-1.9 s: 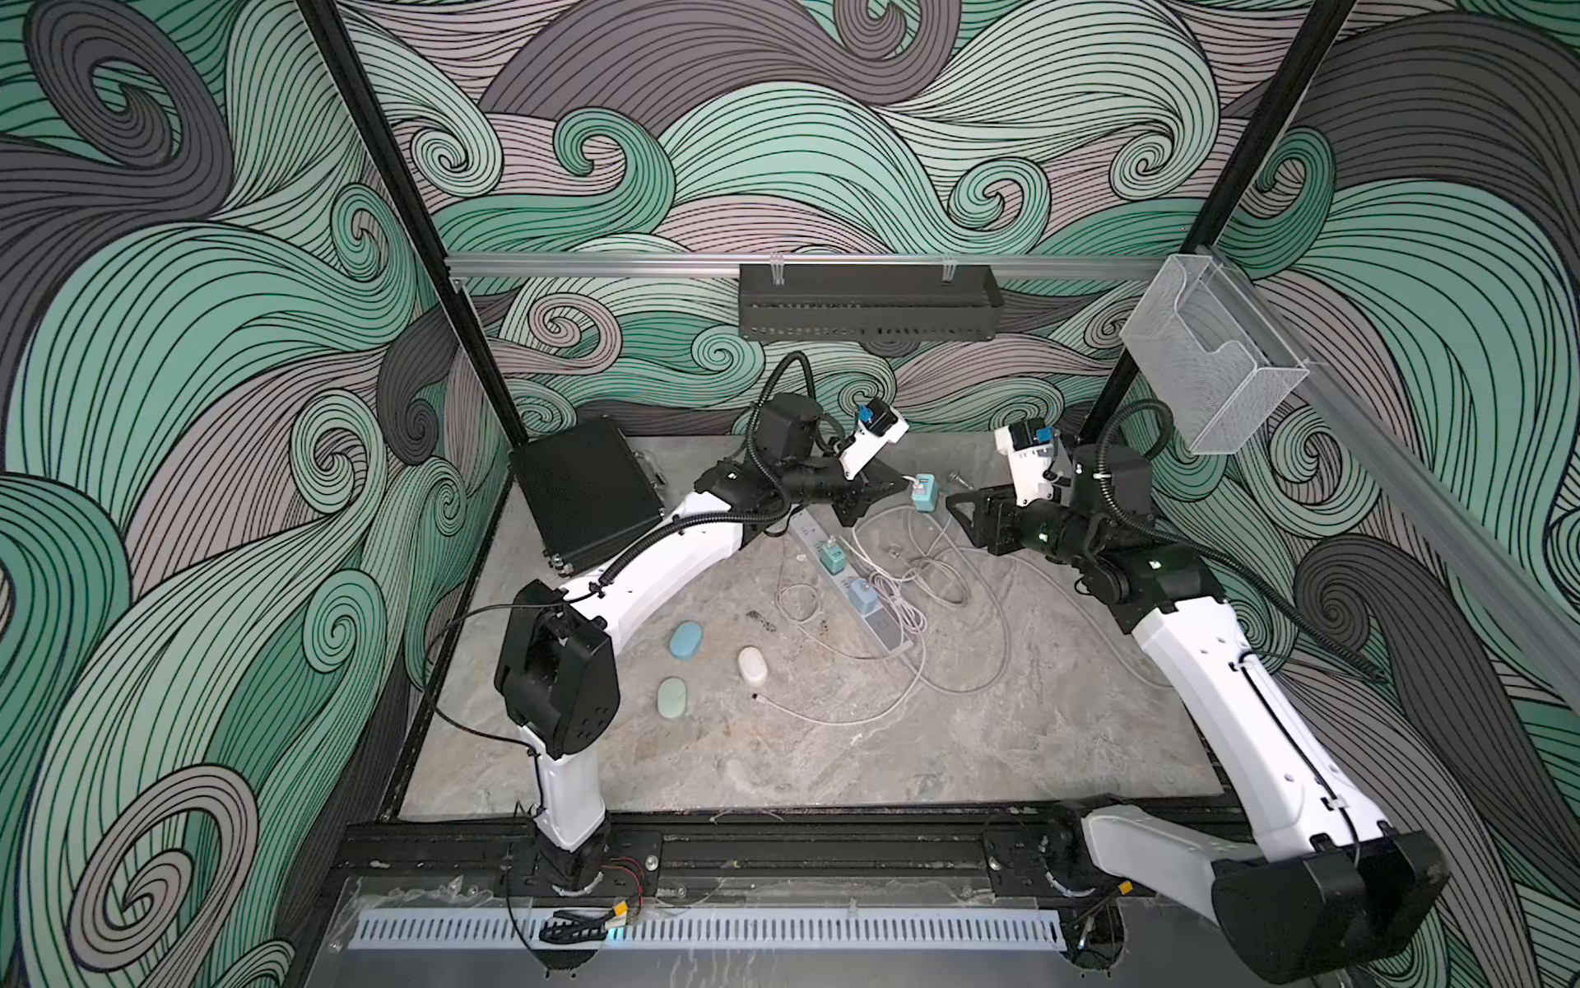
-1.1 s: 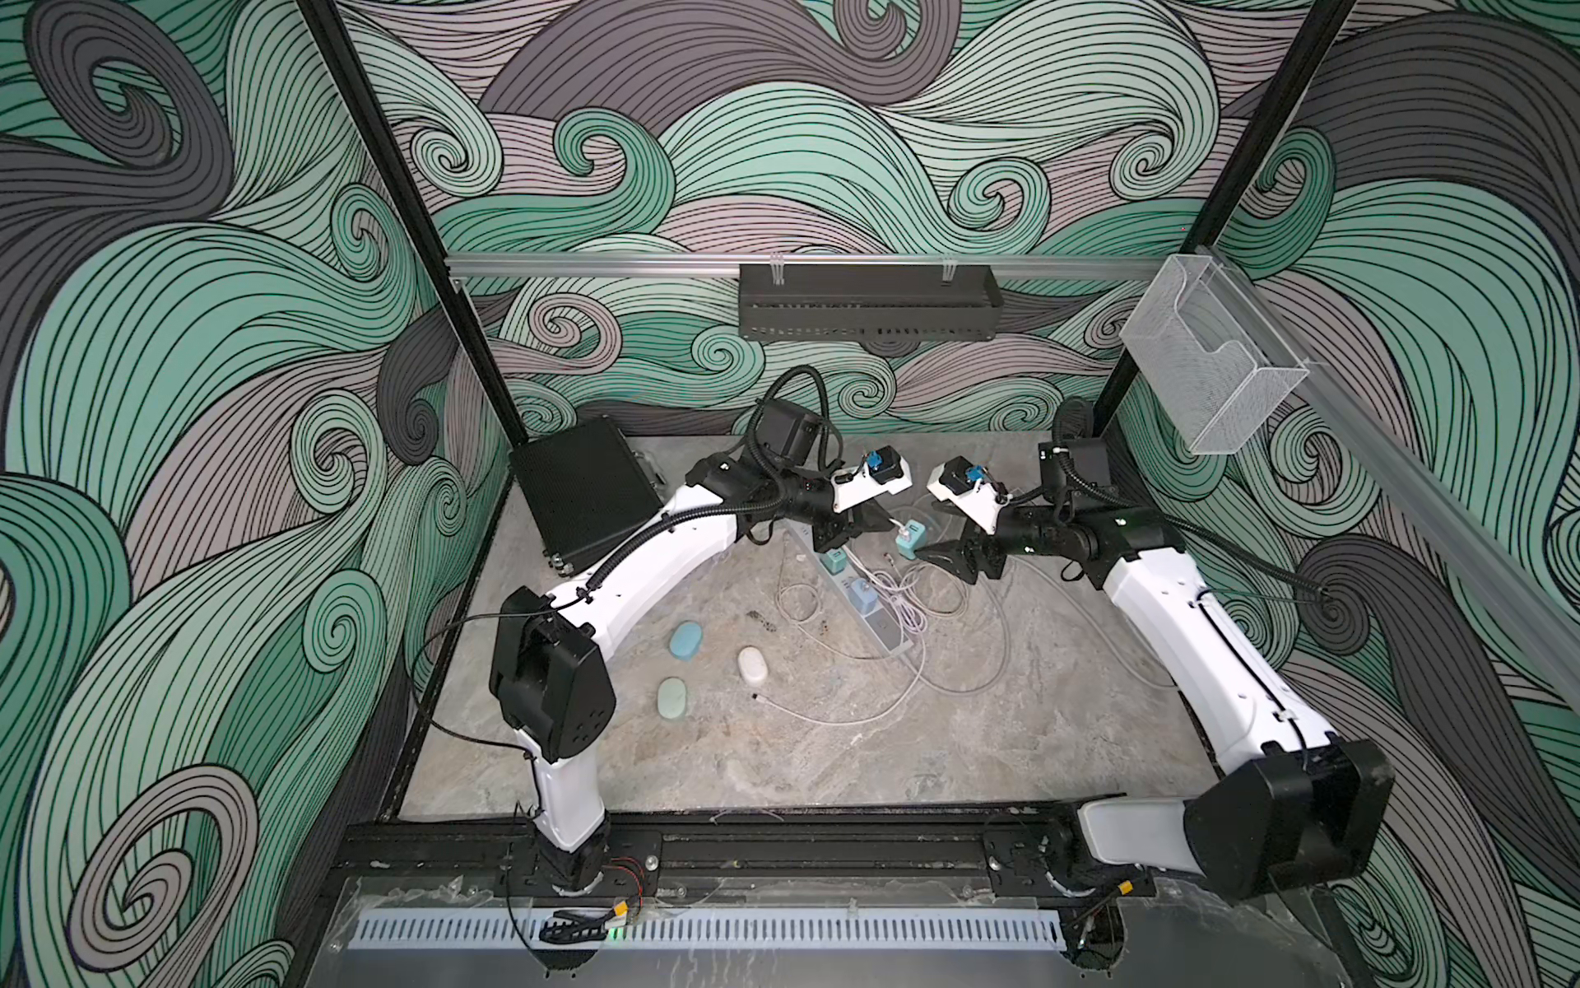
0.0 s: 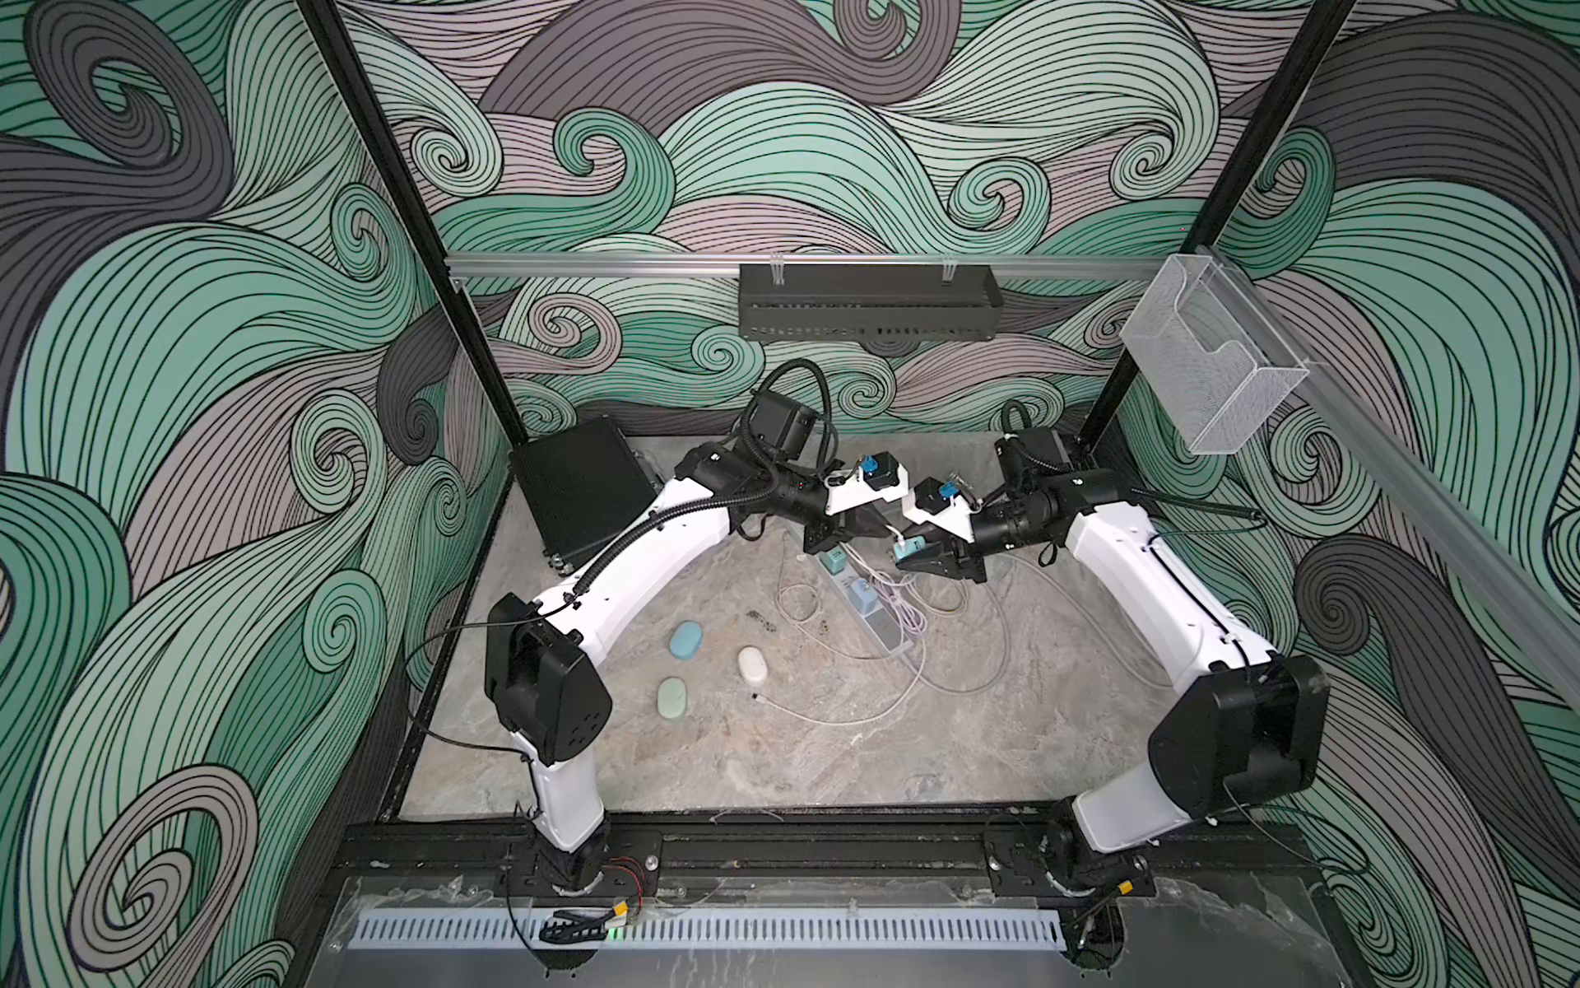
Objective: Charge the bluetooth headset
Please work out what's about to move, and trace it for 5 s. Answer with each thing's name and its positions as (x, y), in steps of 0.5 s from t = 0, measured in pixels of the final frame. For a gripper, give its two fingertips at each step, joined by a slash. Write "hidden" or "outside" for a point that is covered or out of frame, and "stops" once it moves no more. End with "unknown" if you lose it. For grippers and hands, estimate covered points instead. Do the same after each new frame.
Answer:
teal charger plug: (908, 548) (906, 534) (891, 492) (880, 485) (871, 477) (869, 470) (866, 473) (860, 484) (855, 494) stops
white charging cable: (876, 637) (876, 630) (879, 608) stops
robot's left gripper: (889, 529)/(889, 532) (875, 493)/(881, 524) (832, 485)/(849, 512) (840, 492)/(853, 509) (851, 485)/(860, 499) (858, 481)/(863, 490) (860, 484)/(861, 488) (851, 494)/(852, 500) (849, 502)/(848, 509) stops
robot's right gripper: (898, 565)/(897, 543) (893, 546)/(894, 531) (874, 480)/(882, 474) (862, 467)/(870, 465) (861, 459)/(866, 457) (854, 455)/(857, 453) (848, 461)/(851, 457) (879, 480)/(888, 469) (879, 498)/(883, 486) (863, 504)/(866, 494) (855, 502)/(857, 496)

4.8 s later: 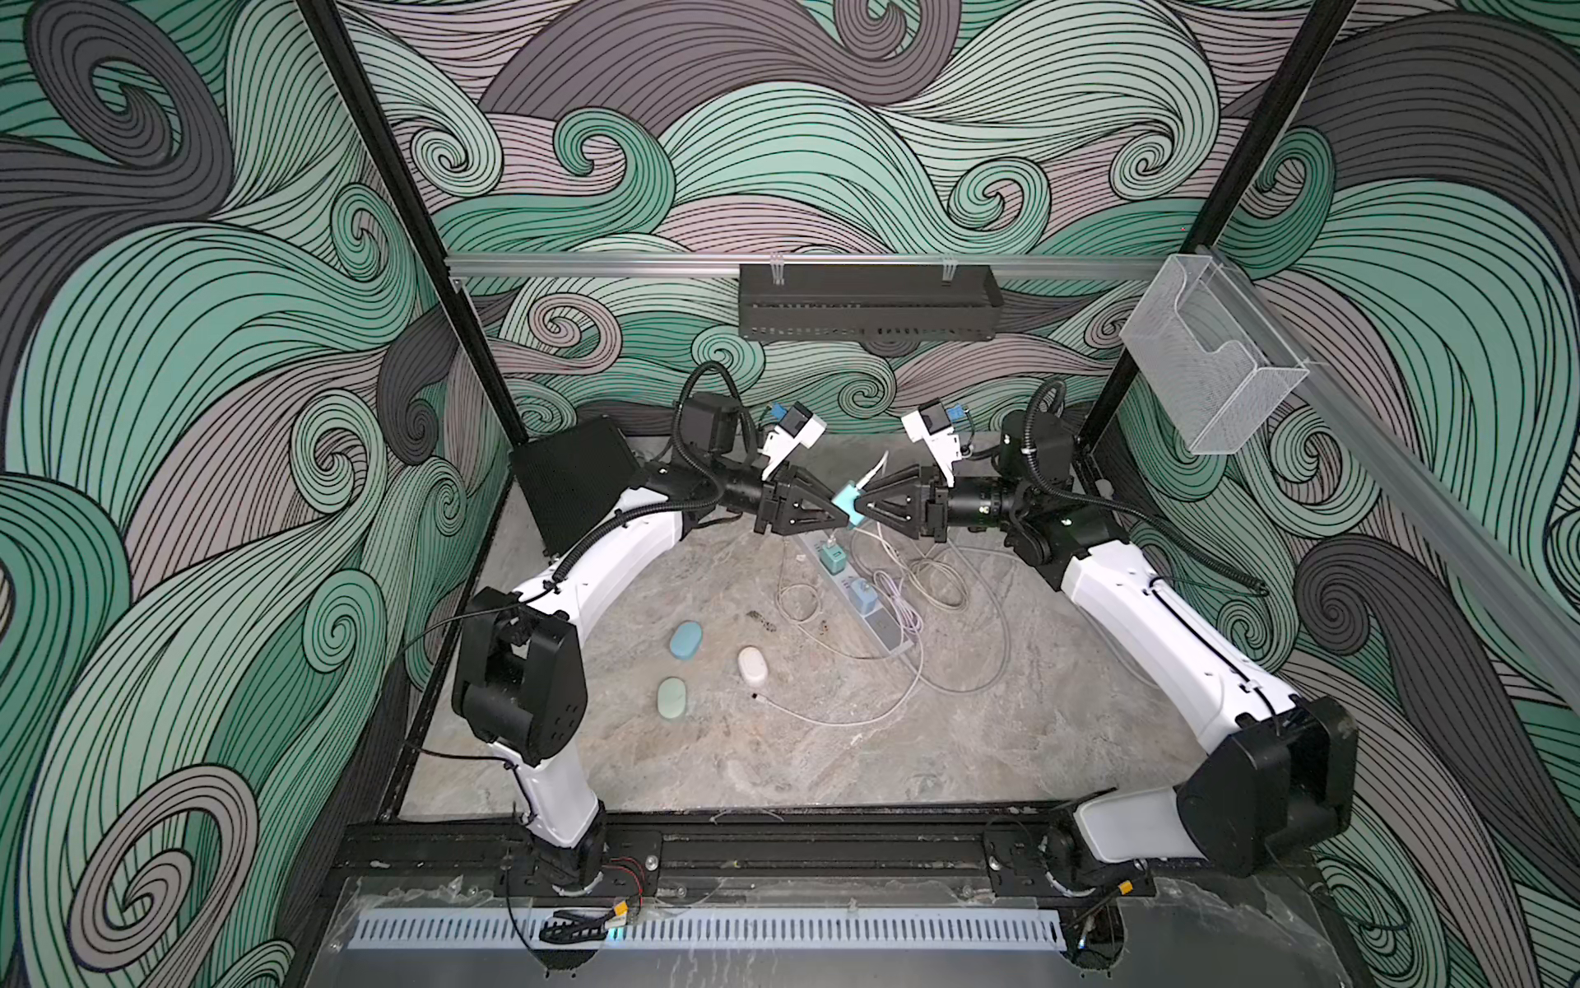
teal charger plug: (849, 501) (840, 489) (820, 484) (803, 503) (796, 506) (795, 506) hidden hidden hidden hidden hidden
robot's left gripper: (848, 511)/(846, 519) (826, 492)/(832, 505) (740, 540)/(766, 544) (729, 551)/(758, 553) (722, 557)/(752, 559) (717, 558)/(749, 558) stops
robot's right gripper: (855, 504)/(858, 495) (856, 498)/(858, 492) (822, 485)/(831, 480) (800, 505)/(810, 500) (793, 503)/(803, 498) stops

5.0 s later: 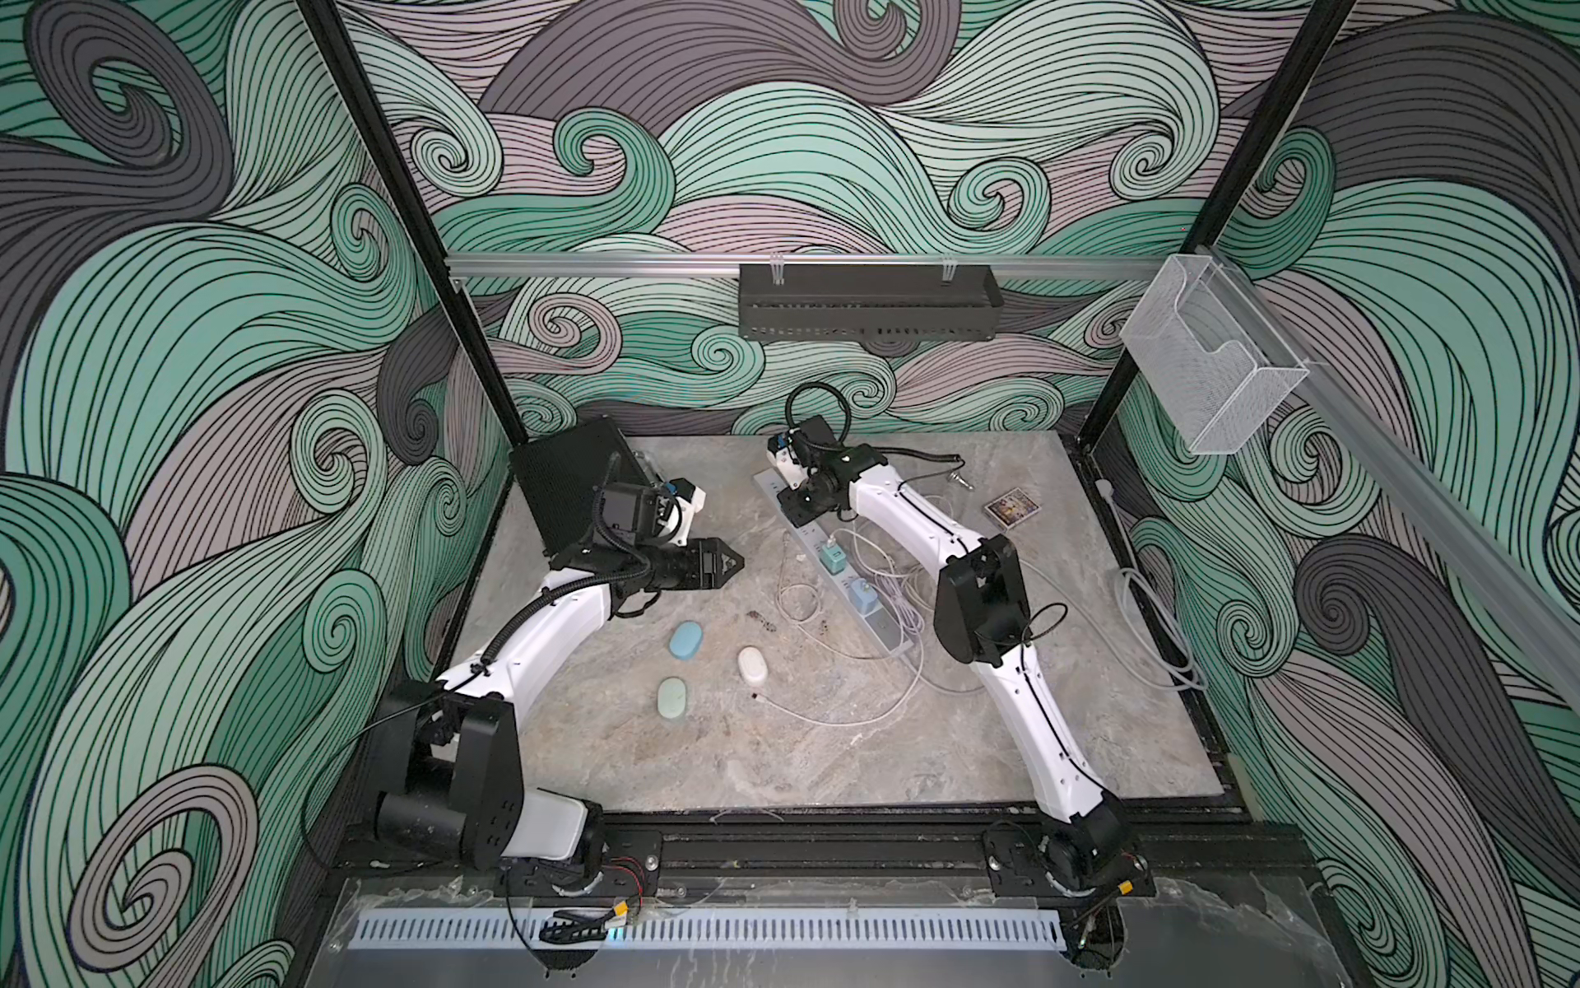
robot's left gripper: (710, 564)/(741, 562) (708, 563)/(739, 561) (707, 562)/(738, 562) (704, 560)/(735, 561) (693, 556)/(726, 559) (689, 607)/(724, 605) (676, 665)/(714, 660) (648, 693)/(686, 686) (650, 700)/(687, 694) stops
robot's right gripper: (790, 514)/(800, 508) (791, 514)/(801, 508) (790, 511)/(800, 505) (782, 516)/(804, 506) (794, 501)/(820, 487) (850, 562)/(873, 550) (866, 647)/(885, 632) (856, 655)/(874, 639) (855, 667)/(873, 650) stops

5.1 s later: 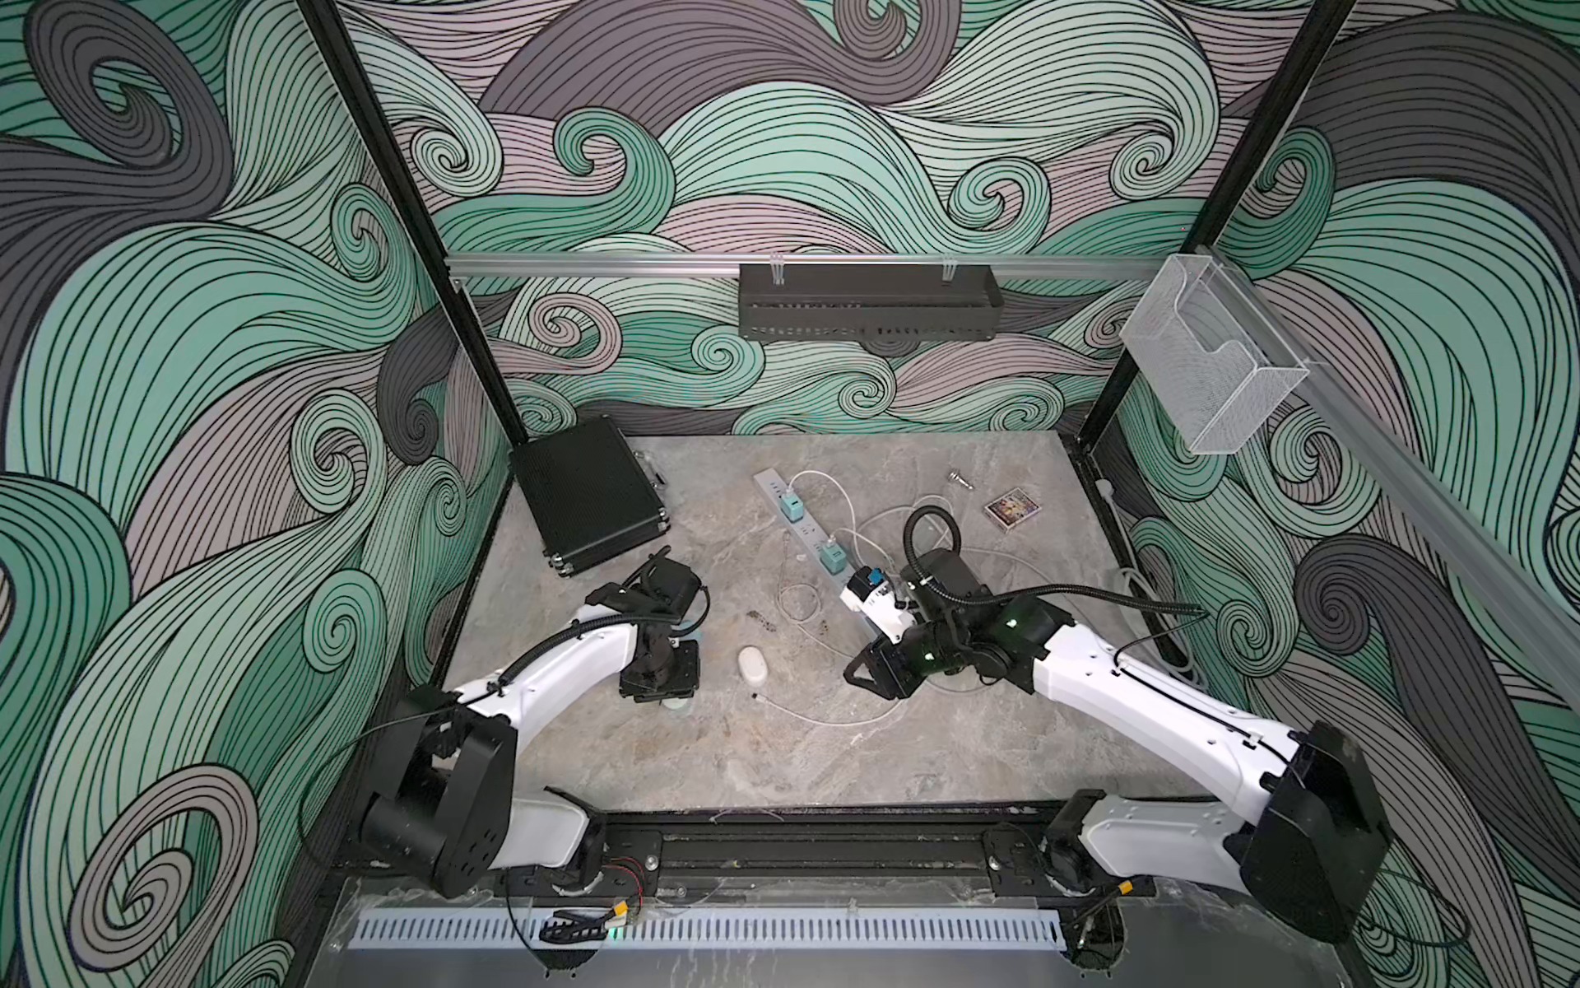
mint green earbud case: (676, 692) hidden hidden hidden hidden hidden (748, 662) (755, 667) stops
robot's left gripper: (663, 694)/(688, 691) (679, 670)/(703, 668) (680, 670)/(704, 666) (682, 670)/(705, 666) (689, 668)/(712, 664) (720, 655)/(739, 654) (738, 653)/(756, 655) (748, 657)/(765, 661) stops
robot's right gripper: (845, 679)/(862, 663) (802, 712)/(817, 692) (777, 711)/(786, 697) (770, 709)/(774, 702) (784, 705)/(784, 704) (801, 683)/(802, 682) stops

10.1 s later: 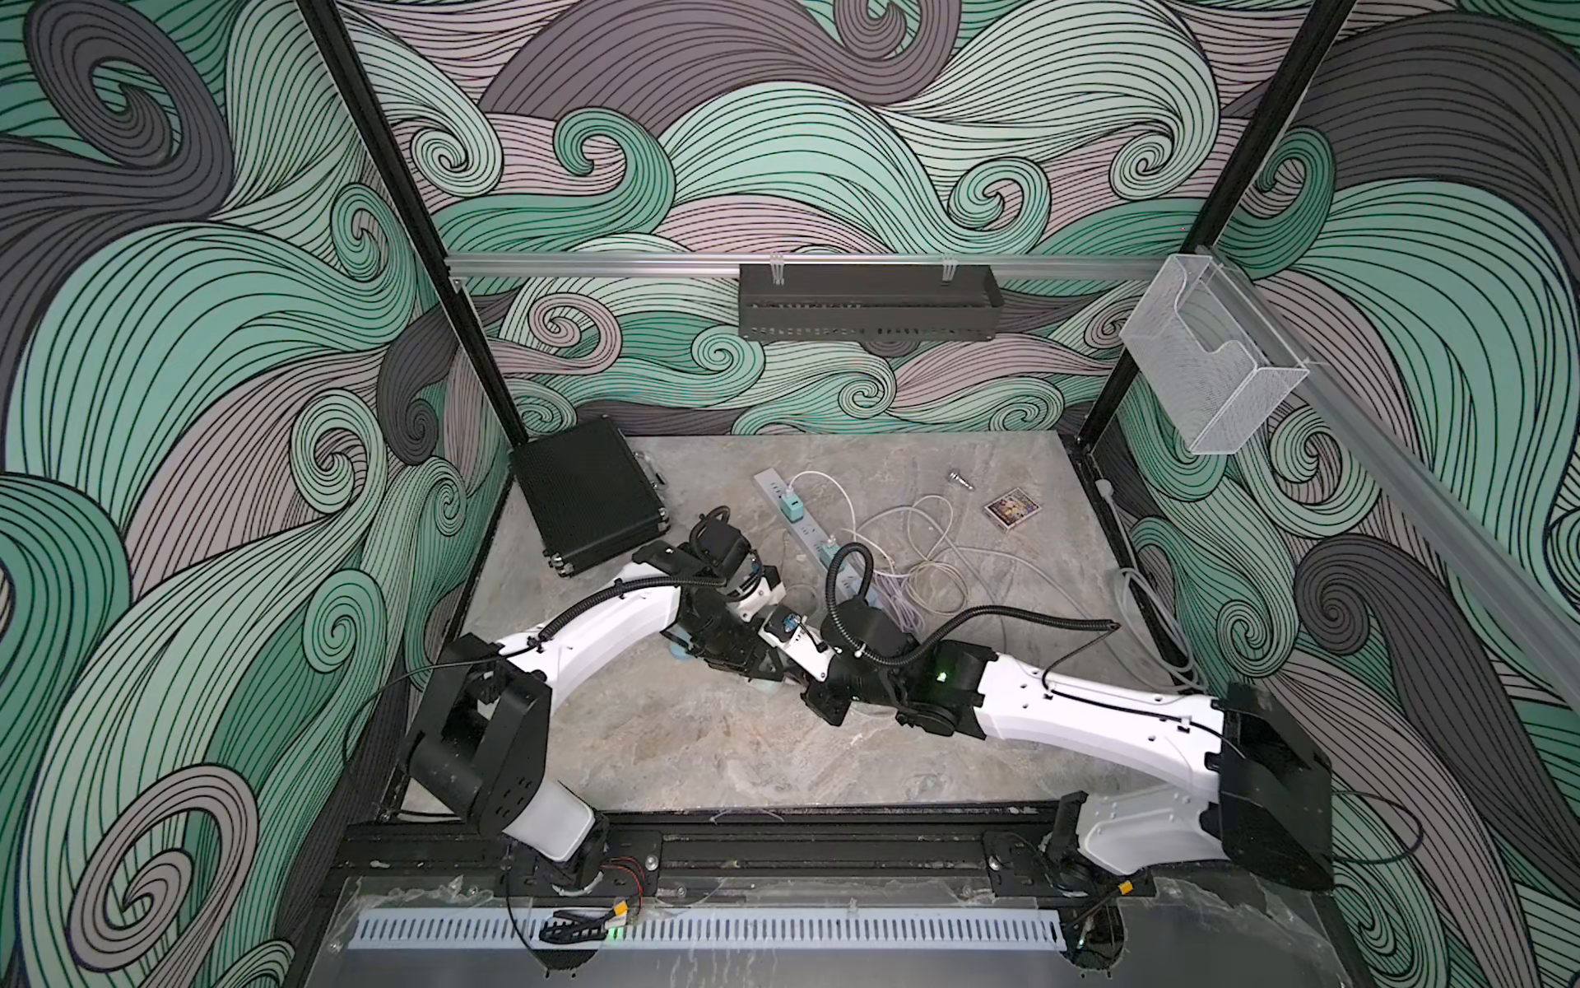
mint green earbud case: (765, 674) (768, 674) (768, 674) (765, 674) (763, 674) (763, 669) (770, 650) (768, 615) (746, 590) stops
robot's left gripper: (760, 673)/(779, 677) (762, 667)/(781, 671) (762, 667)/(781, 671) (761, 667)/(780, 671) (758, 670)/(778, 674) (759, 664)/(778, 668) (763, 643)/(783, 647) (759, 608)/(779, 611) (738, 587)/(759, 588) (729, 585)/(758, 586) (702, 579)/(736, 590)
robot's right gripper: (785, 673)/(789, 665) (804, 702)/(814, 679) (805, 693)/(811, 680) (802, 683)/(803, 681) (798, 684)/(799, 682) (798, 676)/(799, 674) (803, 657)/(804, 655) (837, 647)/(857, 619) (868, 626)/(895, 610) (881, 616)/(910, 604) (887, 614)/(916, 602)

